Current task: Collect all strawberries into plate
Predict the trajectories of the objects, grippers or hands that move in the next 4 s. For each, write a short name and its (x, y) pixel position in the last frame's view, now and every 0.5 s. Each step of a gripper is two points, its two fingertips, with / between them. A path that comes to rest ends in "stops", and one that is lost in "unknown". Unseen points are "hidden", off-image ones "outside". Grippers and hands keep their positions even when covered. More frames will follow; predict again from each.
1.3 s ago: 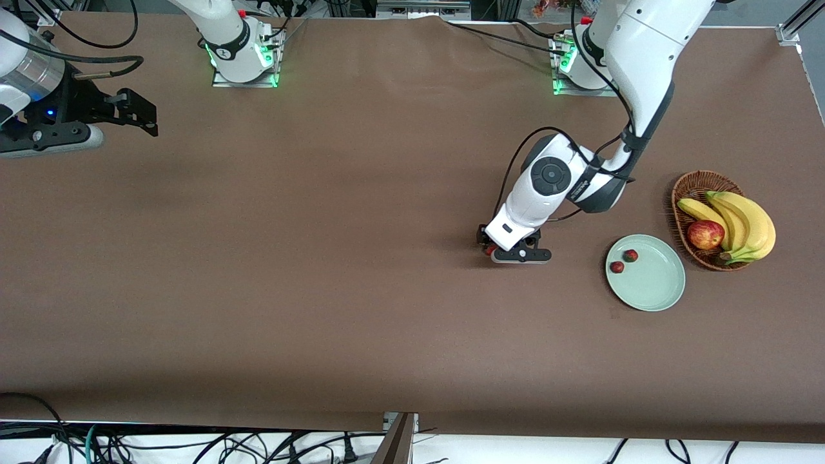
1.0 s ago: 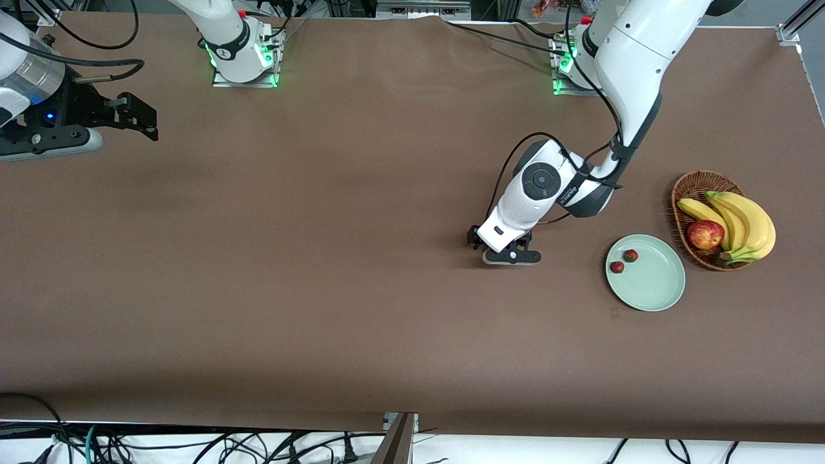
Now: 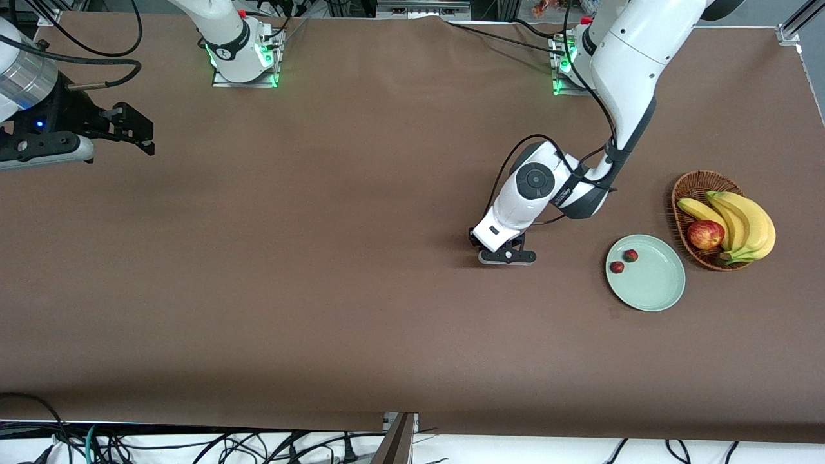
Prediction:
red strawberry: hidden hidden (611, 272) (626, 271) (645, 270) (657, 269) stops
robot's left gripper: (480, 248)/(492, 248) (487, 257)/(499, 257) (578, 269)/(591, 273) (639, 257)/(651, 262) (648, 257)/(660, 261) (651, 259)/(685, 269) (658, 214)/(702, 220) (673, 170)/(721, 173) (663, 167)/(714, 173)

